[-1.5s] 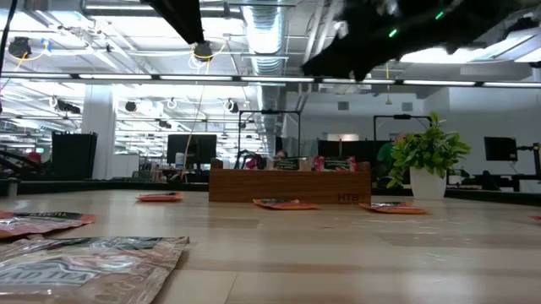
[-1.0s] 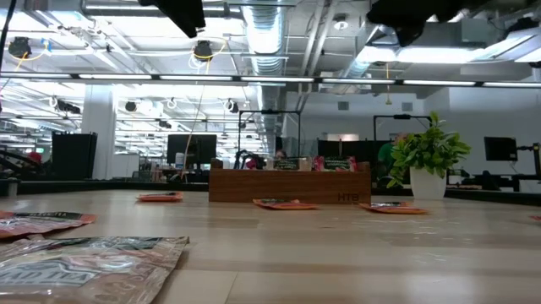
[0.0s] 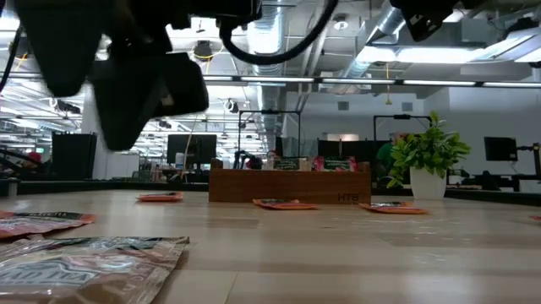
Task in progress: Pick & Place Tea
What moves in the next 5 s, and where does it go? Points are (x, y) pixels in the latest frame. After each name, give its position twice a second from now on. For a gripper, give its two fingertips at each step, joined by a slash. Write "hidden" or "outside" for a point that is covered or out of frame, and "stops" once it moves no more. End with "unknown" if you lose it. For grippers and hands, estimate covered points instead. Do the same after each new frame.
gold tea packet: (74, 270) (92, 264) (110, 258) (140, 246) (173, 232) (187, 223) (201, 216) (239, 151) (271, 91) (294, 61) (301, 49)
robot's left gripper: (125, 133)/(77, 77) (148, 205)/(95, 179) (147, 267)/(104, 284) (202, 210)/(183, 223) (228, 168)/(219, 172) (220, 211)/(205, 221) (200, 235)/(193, 239) (238, 155)/(238, 155) (287, 57)/(287, 57) (301, 45)/(301, 45) (301, 44)/(301, 44)
robot's right gripper: outside/(392, 3) (393, 0)/(387, 8) (380, 12)/(376, 19) (369, 23)/(366, 29) (369, 24)/(366, 30) (373, 35)/(370, 40) (373, 35)/(370, 40) (373, 34)/(370, 40) (362, 18)/(358, 29) (333, 21)/(327, 45) (304, 29)/(301, 52)

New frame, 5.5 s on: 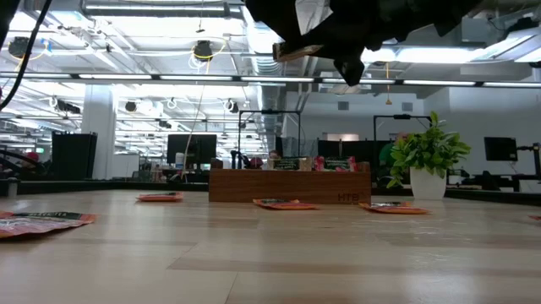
gold tea packet: (298, 50) (301, 62) (306, 94) (298, 123) (284, 139) (288, 149) (290, 152) (291, 154) (290, 154) (281, 168) (283, 170)
robot's left gripper: (298, 46)/(298, 46) (298, 45)/(298, 45) (265, 42)/(265, 52) (215, 57)/(219, 64) (188, 39)/(196, 42) (162, 46)/(171, 49) (162, 46)/(171, 48) (163, 46)/(172, 48) stops
robot's right gripper: (303, 43)/(302, 49) (305, 53)/(305, 53) (314, 88)/(314, 88) (290, 121)/(290, 121) (286, 130)/(286, 130) (290, 141)/(290, 141) (290, 141)/(290, 141) (292, 145)/(292, 145) (291, 143)/(291, 143) (283, 159)/(283, 159) (284, 160)/(284, 160)

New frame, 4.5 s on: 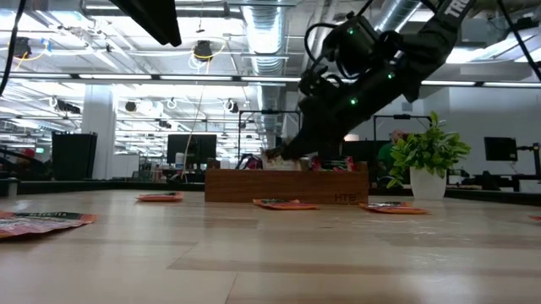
robot's left gripper: (165, 43)/(175, 45) (164, 42)/(174, 44) (164, 42)/(173, 44) (166, 41)/(175, 43) (168, 41)/(177, 43) (170, 41)/(179, 42) (172, 40)/(182, 41) (173, 40)/(183, 41) (175, 40)/(185, 40) stops
robot's right gripper: (283, 159)/(283, 159) (284, 160)/(284, 160) (284, 159)/(287, 159) (293, 130)/(295, 130) (292, 150)/(292, 150) (293, 152)/(293, 152) (291, 169)/(291, 169) (284, 169)/(284, 169) (286, 170)/(286, 170) (286, 151)/(286, 151) (290, 163)/(290, 163)

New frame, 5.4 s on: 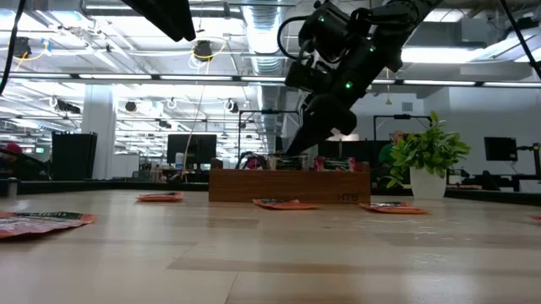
robot's right gripper: (288, 155)/(288, 155) (290, 159)/(290, 159) (288, 162)/(288, 162) (288, 162)/(288, 162) (289, 166)/(289, 166) (295, 160)/(295, 160) (332, 126)/(332, 126) (432, 93)/(432, 93) outside outside outside

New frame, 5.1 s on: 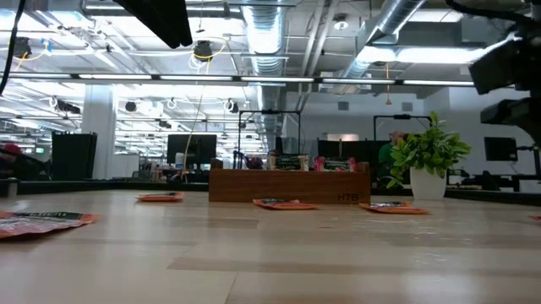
orange tea packet: (538, 219) (539, 220) (535, 221) (527, 203) (478, 147) (370, 43) (359, 47) (352, 45) (348, 48) (351, 46) (354, 45)
robot's left gripper: (178, 45)/(188, 43) (179, 45)/(188, 43) (179, 45)/(188, 43) (179, 45)/(189, 43) (197, 40)/(207, 36) (299, 21)/(310, 11) outside (340, 4)/outside (344, 19)/(355, 3) (338, 17)/(347, 2) (334, 19)/(342, 4)
robot's right gripper: outside outside outside outside (490, 128)/(490, 128) (392, 35)/(392, 35) (378, 37)/(378, 37) (370, 29)/(370, 29) (364, 28)/(364, 28) (370, 34)/(370, 34) (370, 33)/(370, 33)

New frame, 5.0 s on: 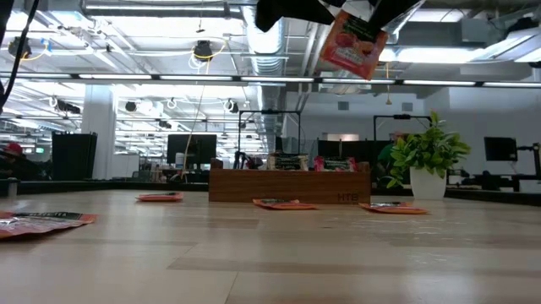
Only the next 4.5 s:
orange tea packet: (354, 45) (346, 41) (341, 36) (339, 36) (320, 58) (268, 105) (256, 114) (248, 132) (244, 148) (248, 158)
robot's left gripper: (334, 19)/(342, 4) (337, 17)/(346, 1) (343, 10)/(343, 10) (340, 14)/(340, 14) (328, 29)/(328, 29) (274, 93)/(274, 93) (252, 95)/(252, 95) (243, 115)/(243, 115) (240, 128)/(240, 128) (247, 139)/(247, 139)
robot's right gripper: (370, 33)/(370, 33) (359, 23)/(359, 23) (357, 22)/(357, 22) (356, 22)/(356, 22) (363, 23)/(359, 28) (398, 57)/(390, 61) (411, 86)/(403, 87) (406, 83)/(399, 85) (399, 86)/(392, 87) (397, 87)/(391, 89)

